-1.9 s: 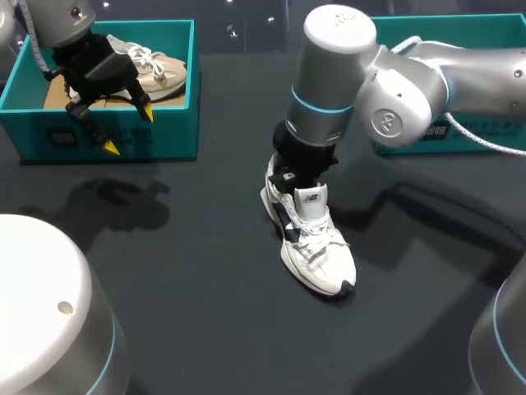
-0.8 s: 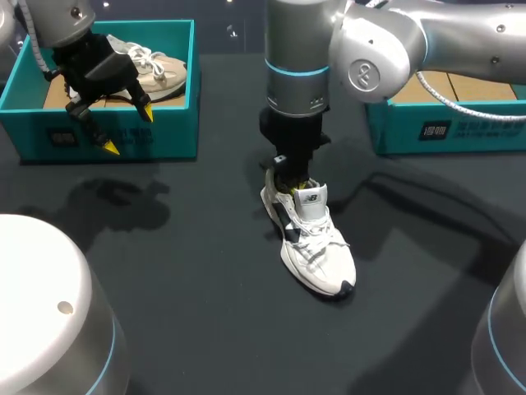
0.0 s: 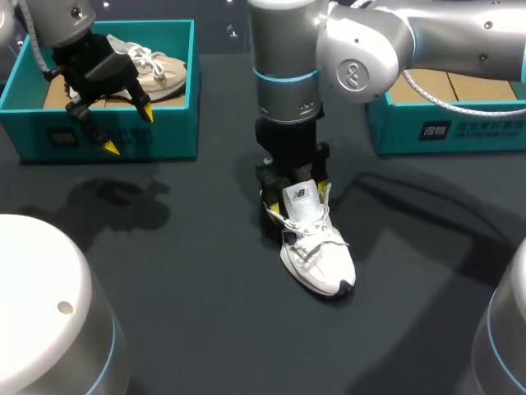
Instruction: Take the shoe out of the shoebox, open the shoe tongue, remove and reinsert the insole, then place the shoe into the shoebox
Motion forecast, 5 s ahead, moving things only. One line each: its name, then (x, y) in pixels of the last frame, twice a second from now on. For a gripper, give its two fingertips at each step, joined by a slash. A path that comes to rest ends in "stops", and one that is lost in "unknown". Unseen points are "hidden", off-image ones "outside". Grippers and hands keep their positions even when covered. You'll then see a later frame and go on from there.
robot's right gripper: (277, 214)/(312, 197) (275, 212)/(311, 193) (282, 215)/(320, 197) (288, 220)/(329, 204) (302, 228)/(342, 216) (304, 212)/(318, 205) (295, 207)/(308, 200) (293, 198)/(306, 189) (286, 201)/(298, 192) (305, 186)/(318, 153) (315, 186)/(308, 150)

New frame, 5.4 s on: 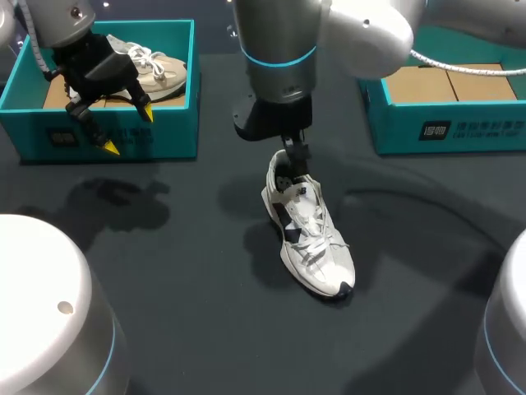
white sneaker: (308, 227) (308, 227) (308, 227) (308, 227) (315, 214) (323, 198) (331, 183) (352, 137) (376, 85) (376, 81) (415, 67)
robot's right gripper: (298, 178)/(287, 141) (289, 173)/(277, 139) (285, 178)/(273, 146) (285, 178)/(278, 158) (283, 170)/(282, 167) (294, 141)/(294, 137) (302, 124)/(301, 120) (311, 89)/(311, 85) (351, 32)/(351, 28) (353, 31)/(353, 27) outside

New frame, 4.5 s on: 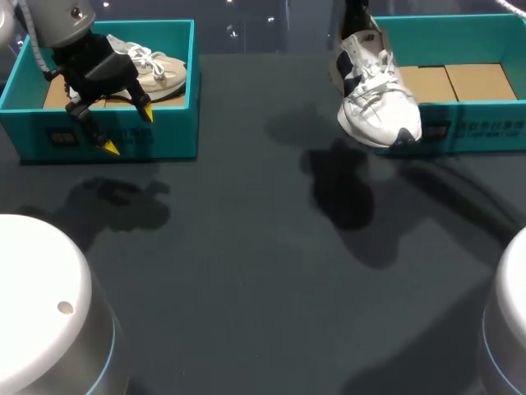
white sneaker: (376, 81) (415, 67) (455, 52) (501, 35) (523, 32) (521, 37) (509, 28) (498, 23) (495, 35) (478, 52) (465, 72)
robot's right gripper: (353, 31)/(353, 27) outside outside outside outside outside outside outside outside outside outside

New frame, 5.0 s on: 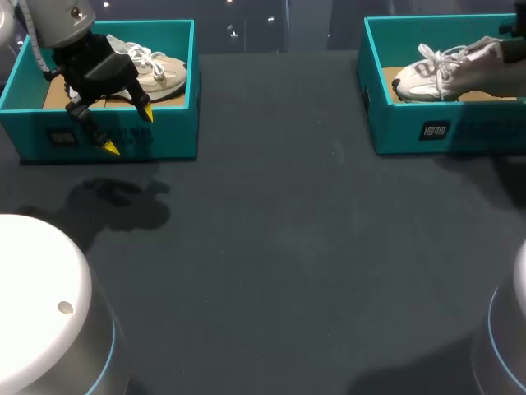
white sneaker: (465, 72) (461, 87) (457, 98) (455, 102) stops
robot's left gripper: (146, 124)/(117, 154) (146, 124)/(117, 154) (146, 124)/(117, 154) (146, 124)/(117, 154) (146, 124)/(117, 154) (146, 124)/(117, 154) (146, 124)/(117, 154) (146, 124)/(117, 154) (143, 124)/(112, 153) (100, 91)/(58, 107) (95, 83)/(51, 90)
robot's right gripper: outside outside (523, 93)/outside (517, 102)/(522, 101) (513, 104)/outside (501, 95)/outside (499, 69)/outside (513, 56)/outside stops

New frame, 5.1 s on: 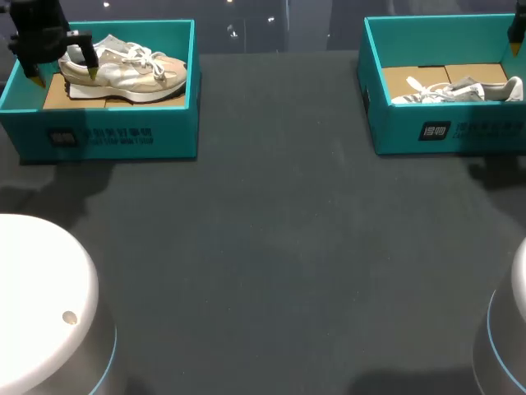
beige sneaker: (122, 71) (122, 71) (122, 71) (122, 71) (122, 71) (122, 71) (123, 71) (117, 59) (107, 39) (98, 17) (116, 22)
robot's left gripper: (90, 78)/(46, 85) (81, 54)/(40, 60) (83, 44)/(44, 48) (79, 49)/(41, 49) (82, 55)/(45, 54) (84, 64)/(53, 63) (76, 69)/(59, 68) (66, 69)/(60, 68) (53, 50)/(47, 49) (33, 24)/(26, 23) (34, 7)/(27, 6)

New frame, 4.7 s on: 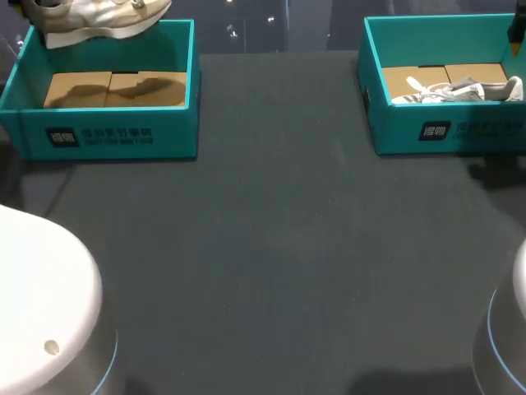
beige sneaker: (95, 7) (130, 32) (165, 57) (208, 105) (252, 160) (283, 202) (299, 222) (306, 228) stops
robot's left gripper: (30, 15)/(24, 14) (44, 11)/(37, 10) (87, 56)/(79, 55) (141, 116)/(133, 114) (180, 159)/(173, 157) (203, 187)/(196, 185) (221, 209)/(215, 207) (231, 216)/(225, 214) (234, 218)/(226, 216) (255, 211)/(215, 203) (217, 199)/(168, 200)

